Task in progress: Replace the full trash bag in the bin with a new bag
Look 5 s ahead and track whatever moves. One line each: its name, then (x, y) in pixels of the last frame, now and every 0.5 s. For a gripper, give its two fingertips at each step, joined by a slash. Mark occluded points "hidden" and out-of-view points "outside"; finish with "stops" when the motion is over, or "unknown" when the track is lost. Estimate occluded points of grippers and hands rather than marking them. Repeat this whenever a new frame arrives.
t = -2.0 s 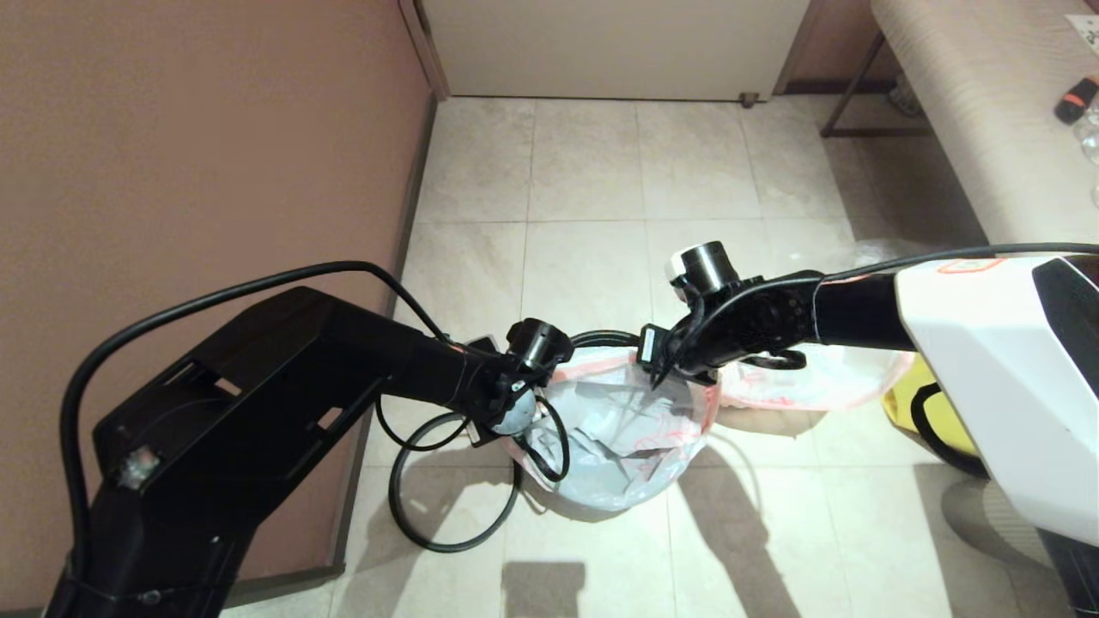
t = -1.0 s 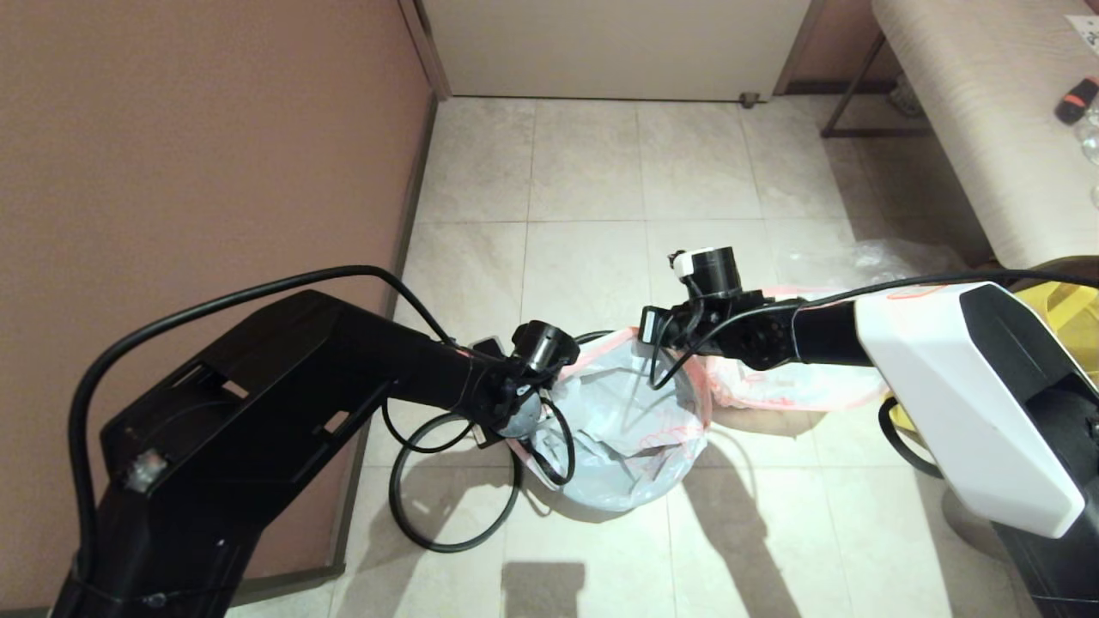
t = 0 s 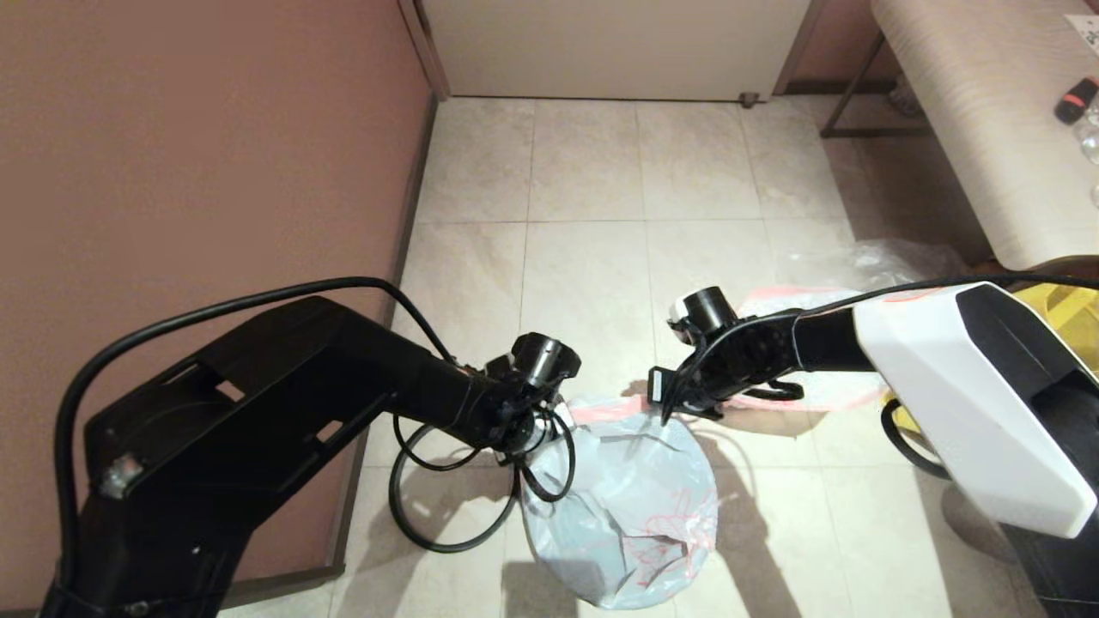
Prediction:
white trash bag with pink drawstring: (618, 500) (620, 510) (620, 510) (623, 513) (625, 513) (625, 513) (625, 513) (621, 506) (620, 494) (627, 488) (635, 482)
round trash bin: (618, 501) (620, 510) (620, 510) (623, 513) (625, 513) (625, 513) (625, 513) (621, 507) (620, 496) (627, 490) (635, 484)
robot's left gripper: (540, 432)/(541, 431) (528, 423)/(529, 423) (533, 447)/(534, 447) (541, 453)/(543, 452) (547, 431)/(548, 430) (588, 477)/(589, 477) (632, 523)/(633, 524) (618, 522)/(619, 522) (581, 497)/(582, 498) (586, 473)/(587, 474) (610, 447)/(611, 447)
robot's right gripper: (656, 407)/(657, 407) (671, 420)/(672, 420) (671, 428)/(672, 428) (685, 406)/(686, 406) (674, 387)/(675, 387) (754, 405)/(755, 405) (804, 353)/(805, 354) (875, 271)/(876, 272) (894, 257)/(895, 259) (897, 264)/(898, 266) (908, 292)/(909, 294)

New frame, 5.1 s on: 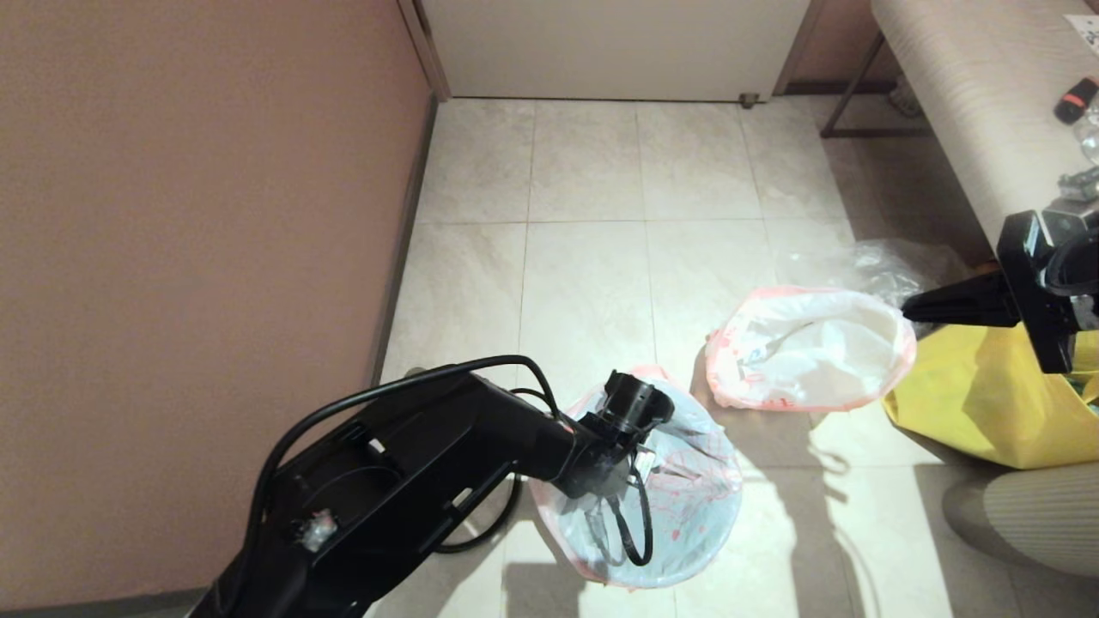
robot's left gripper: (614, 447)/(615, 447) (610, 429)/(611, 430) (497, 475)/(499, 475) (448, 487)/(450, 487) (460, 492)/(462, 492) (481, 500)/(482, 500) (470, 515)/(471, 514) (480, 503)/(481, 503) (504, 469)/(505, 469) (498, 487)/(499, 487) (499, 493)/(502, 494)
robot's right gripper: (907, 307)/(908, 309) (932, 367)/(933, 369) outside outside outside outside stops

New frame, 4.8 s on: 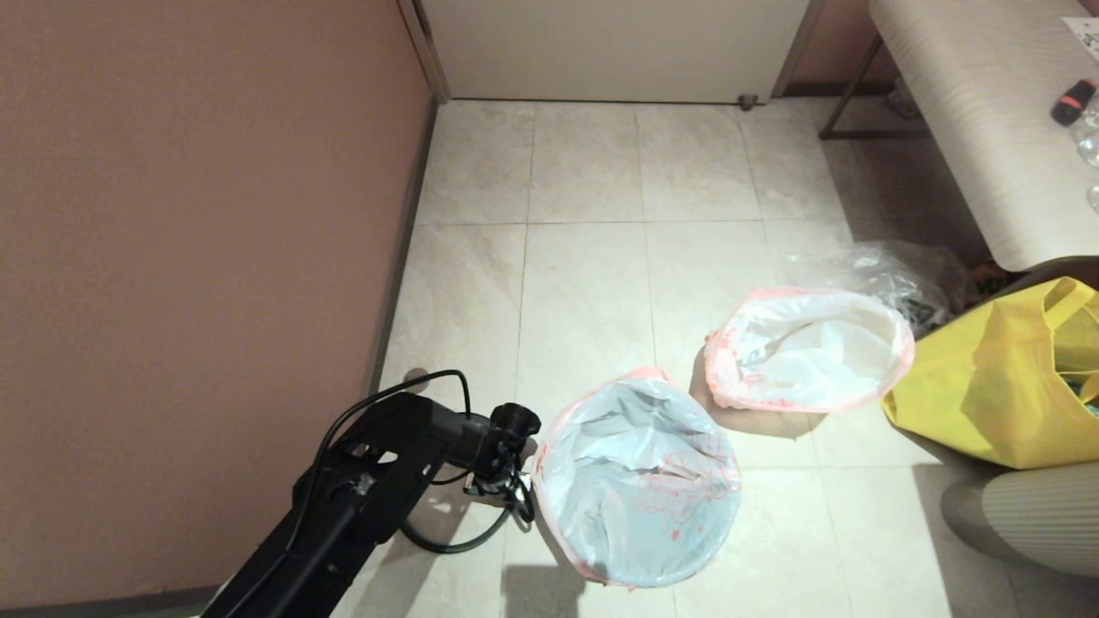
gray bin rim ring: (453, 482) (453, 482) (453, 482) (451, 482) (439, 487) (415, 475) (431, 443) (506, 422) (580, 400) (671, 402) (703, 410)
robot's left gripper: (501, 492)/(502, 492) (495, 490)/(518, 496) (483, 498)/(522, 511) (476, 516)/(512, 531) (491, 526)/(493, 527) (488, 498)/(491, 498) (469, 433)/(473, 433) (488, 369)/(493, 370) (615, 356)/(621, 354) (727, 311)/(730, 306) (749, 305)/(751, 299)

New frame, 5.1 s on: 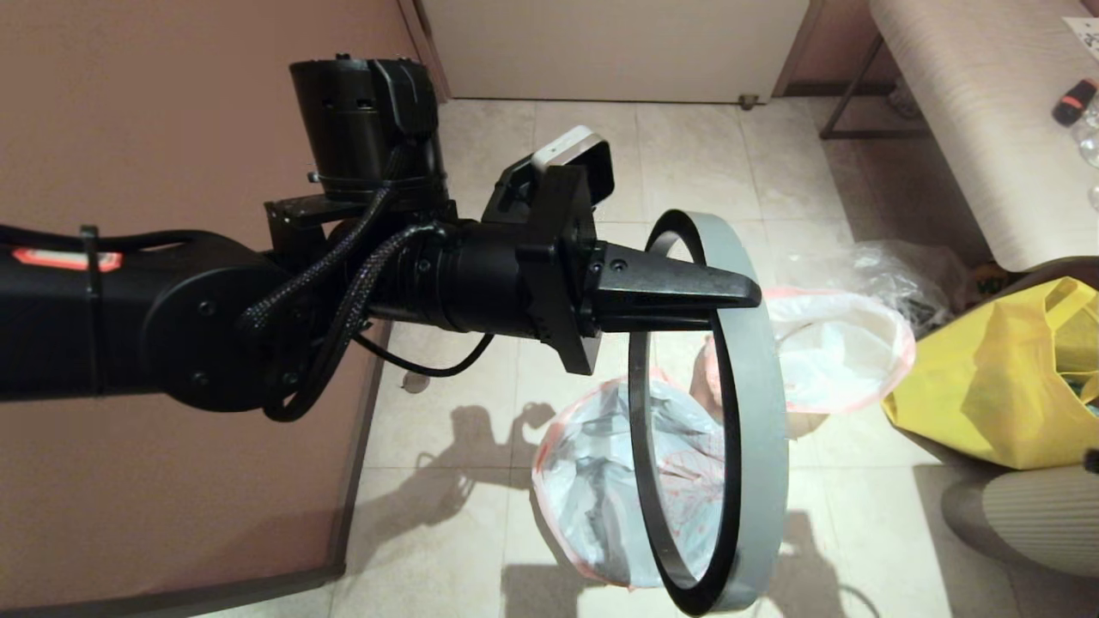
gray bin rim ring: (708, 412) (700, 404) (692, 397) (684, 389) (670, 375) (659, 367) (646, 362) (631, 359) (629, 342) (623, 345) (622, 356)
robot's left gripper: (758, 307)/(761, 301) (745, 229)/(747, 222) (734, 264)/(736, 258) (727, 277)/(730, 270) (704, 265)/(706, 259) (698, 261)/(699, 255) (679, 262)/(680, 257) (674, 262)/(675, 257) (667, 260)/(668, 256) stops
robot's right gripper: (1091, 450)/(1092, 450) (869, 297)/(868, 327) (860, 468)/(827, 438) (783, 412)/(748, 351) (754, 386)/(707, 325) (748, 390)/(681, 325) (694, 449)/(634, 360) (687, 429)/(647, 361) (658, 419)/(635, 356) (612, 417)/(611, 357) (595, 412)/(596, 376)

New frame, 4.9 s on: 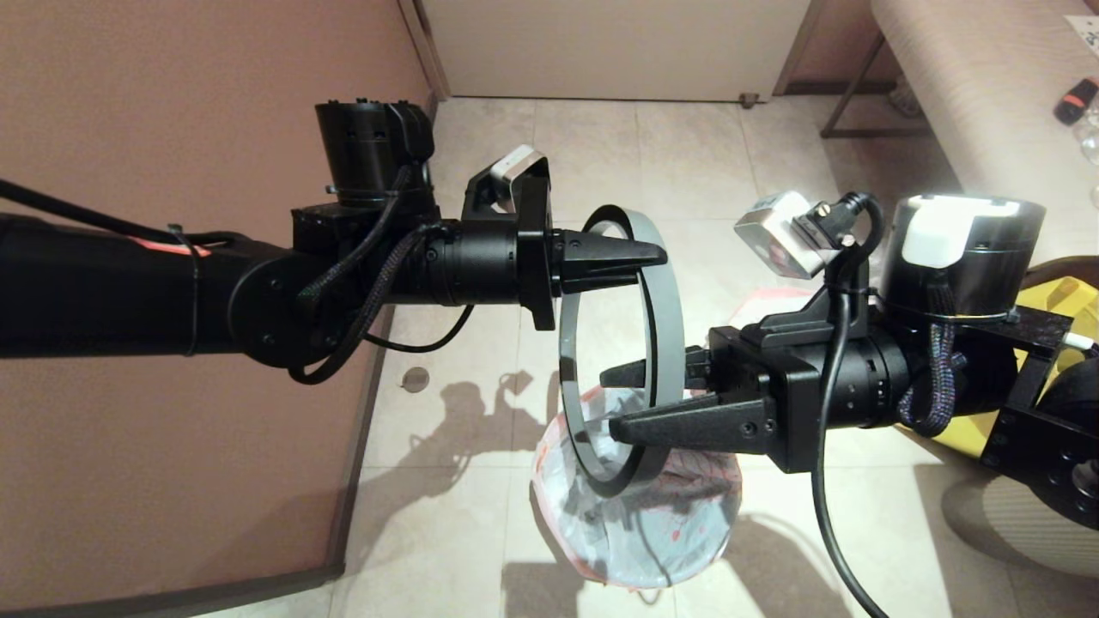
gray bin rim ring: (622, 350) (622, 373) (614, 377) (688, 384) (743, 409) (740, 451) (690, 458) (645, 465) (643, 486) stops
robot's left gripper: (661, 266)/(663, 261) (663, 265)/(665, 261) (651, 287)/(668, 239) (554, 245)/(558, 126) (457, 191)/outside (453, 210)/outside (467, 326)/(527, 189) (446, 399)/(491, 358) (450, 406)/(495, 370) (447, 405)/(491, 369) (452, 411)/(497, 378)
robot's right gripper: (597, 420)/(598, 371) (594, 395)/(595, 390) (597, 399)/(598, 393) (660, 383)/(663, 381) (696, 440)/(704, 437) (685, 497)/(692, 491) (625, 503)/(631, 497) (595, 543)/(601, 537) (582, 568)/(588, 561) (571, 562)/(606, 521) (618, 502)/(675, 469)

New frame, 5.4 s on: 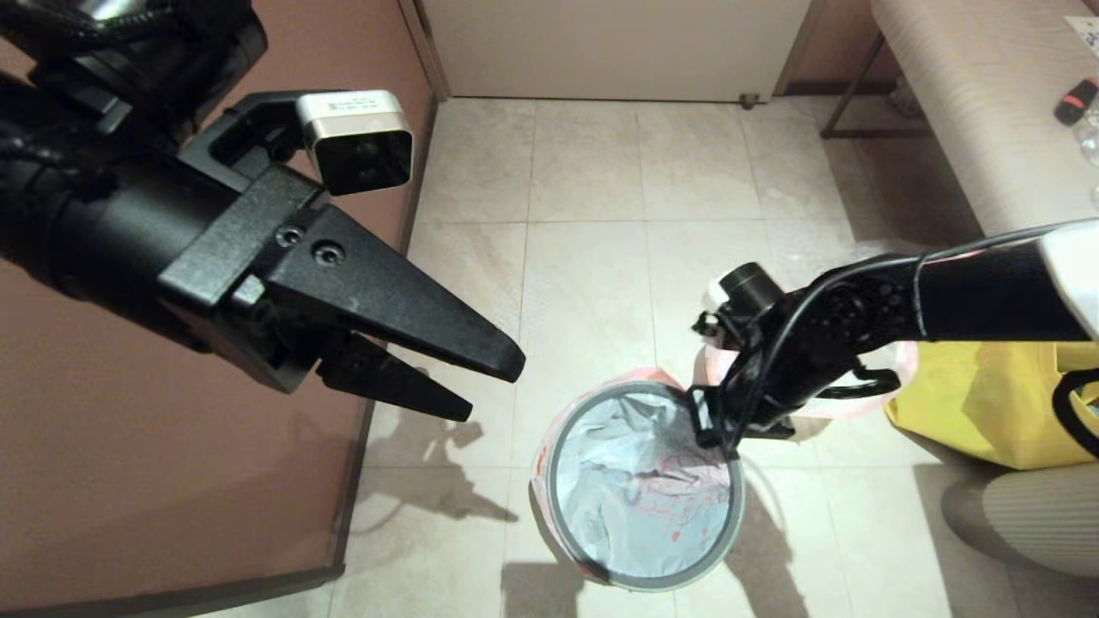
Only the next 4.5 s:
gray bin rim ring: (646, 486) (646, 486) (646, 486) (646, 486) (643, 486) (639, 487) (639, 488) (639, 488) (637, 488) (623, 492)
robot's left gripper: (461, 413)/(517, 382) (494, 424)/(567, 397) (500, 430)/(575, 404) (506, 434)/(583, 409) (512, 441)/(592, 418) (509, 450)/(588, 433) (501, 510)/(564, 505) (556, 510)/(578, 513) (567, 514)/(568, 515) (559, 507)/(560, 507)
robot's right gripper: (700, 438)/(705, 438) (719, 462)/(720, 462) (700, 471)/(701, 472) (685, 471)/(686, 472) (681, 472)/(682, 472) (684, 473)/(685, 473) (715, 468)/(716, 468) (710, 471)/(711, 472) (698, 492)/(699, 493) (702, 483)/(703, 484)

